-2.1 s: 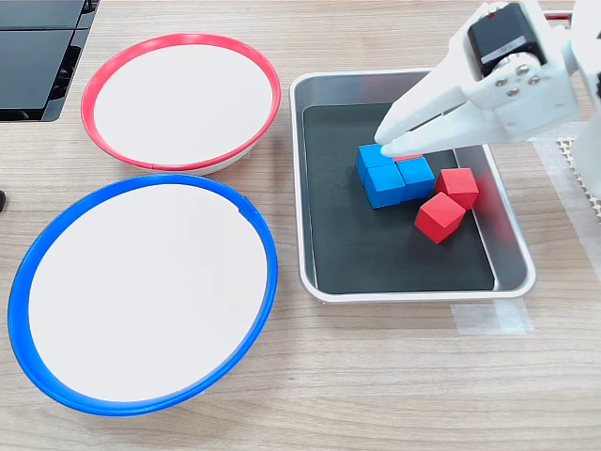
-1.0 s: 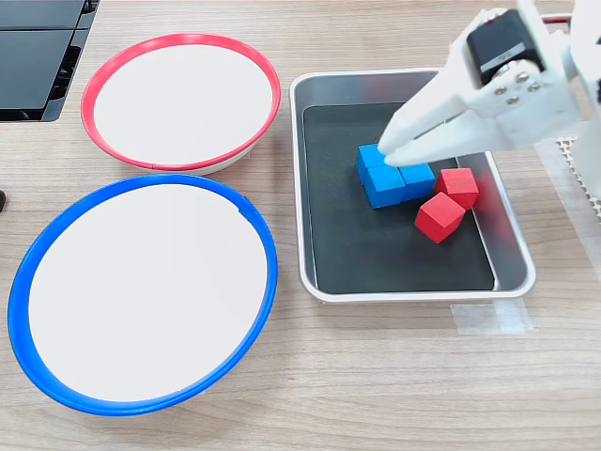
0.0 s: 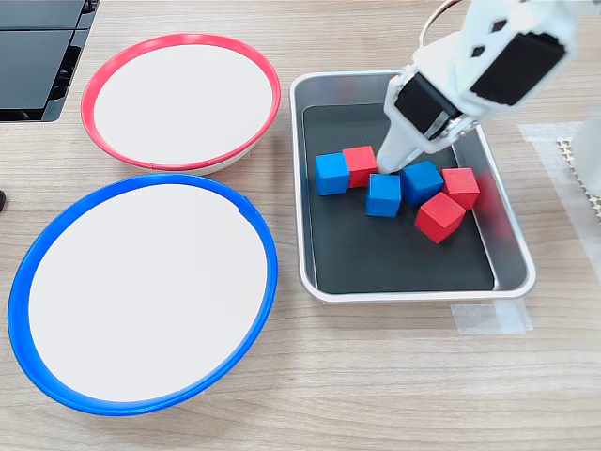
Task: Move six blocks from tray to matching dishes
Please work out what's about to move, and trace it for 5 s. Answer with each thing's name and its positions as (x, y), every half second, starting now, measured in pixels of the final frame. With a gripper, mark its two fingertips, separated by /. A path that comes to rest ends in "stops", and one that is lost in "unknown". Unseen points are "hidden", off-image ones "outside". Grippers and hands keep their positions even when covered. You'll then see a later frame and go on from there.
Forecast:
blue cube: (383, 195) (381, 203) (372, 204) (300, 225) (152, 304) (155, 300) (158, 296) (160, 293) (158, 292) (152, 287) (152, 287)
blue cube: (332, 174) (325, 176) (325, 176) (325, 176) (325, 176) (325, 176) (325, 176) (327, 180) (298, 223) (159, 327) (160, 329)
gripper: (385, 170)/(385, 170) (387, 134)/(373, 145) (387, 186)/(374, 209) (282, 209)/(280, 210) (178, 269)/(138, 298) (336, 121)/(334, 133) (340, 153)/(338, 176) (320, 170)/(319, 177) (281, 215)/(280, 216) (259, 217)/(249, 225) (408, 137)/(378, 149)

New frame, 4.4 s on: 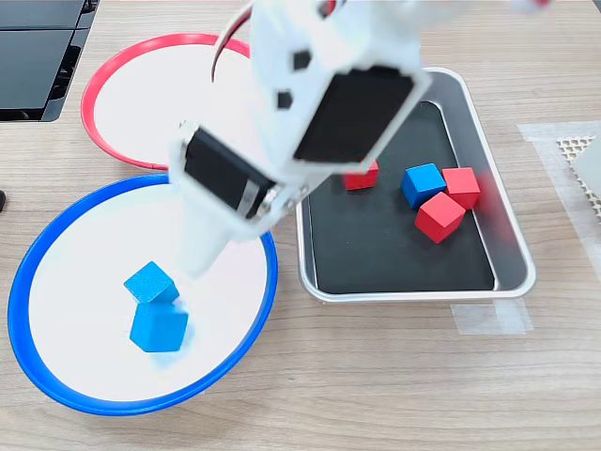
blue cube: (159, 327) (159, 329) (160, 331) (161, 332) (161, 332) (161, 332) (161, 332) (161, 332) (161, 332) (156, 333) (149, 335)
blue cube: (424, 185) (424, 185) (424, 185) (424, 185) (424, 185) (424, 185) (424, 185) (424, 185) (338, 200) (211, 250) (195, 296)
red cube: (361, 169) (363, 168) (366, 168) (351, 147) (220, 86) (179, 106) stops
gripper: (233, 251)/(211, 268) (410, 128)/(393, 137) (385, 160)/(349, 171) (374, 158)/(372, 159) (209, 80)/(207, 80) (262, 78)/(243, 73) (432, 152)/(401, 161) (434, 179)/(410, 190) (368, 161)/(366, 161) (222, 248)/(192, 257) (382, 150)/(381, 152)

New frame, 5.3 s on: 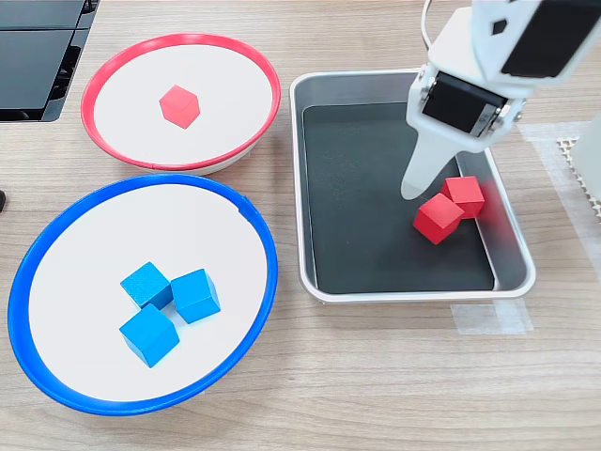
red cube: (438, 218) (437, 220) (427, 221) (414, 217) (398, 211) (338, 174) (247, 128) (167, 127) (179, 125) stops
red cube: (462, 197) (469, 203) (469, 220) (469, 226) (469, 226) (469, 226) (469, 226) (469, 226) (469, 227) (456, 220) (377, 190)
gripper: (425, 174)/(416, 187) (433, 200)/(421, 220) (438, 214)/(426, 235) (433, 218)/(427, 228) (406, 204)/(396, 223) (399, 204)/(390, 217) (227, 106)/(225, 105) (217, 80)/(180, 70) (412, 169)/(405, 184) (456, 204)/(455, 233) (323, 153)/(321, 154)

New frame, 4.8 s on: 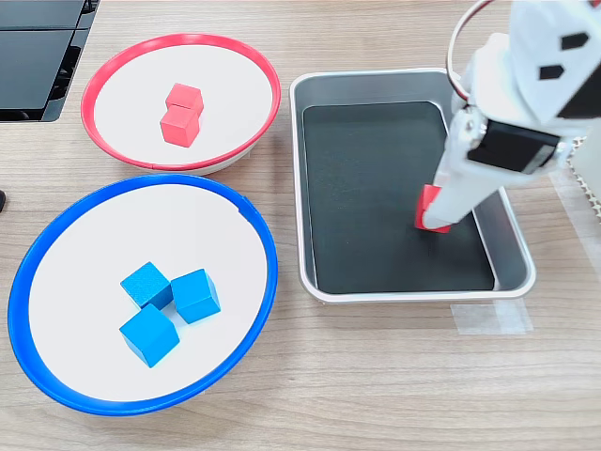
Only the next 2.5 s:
red cube: (435, 209) (292, 162) (206, 133) stops
gripper: (439, 199)/(439, 201) (204, 91)/(198, 91) (218, 67)/(204, 66) (336, 112)/(335, 112) (362, 132)/(362, 132) (362, 132)/(362, 132)

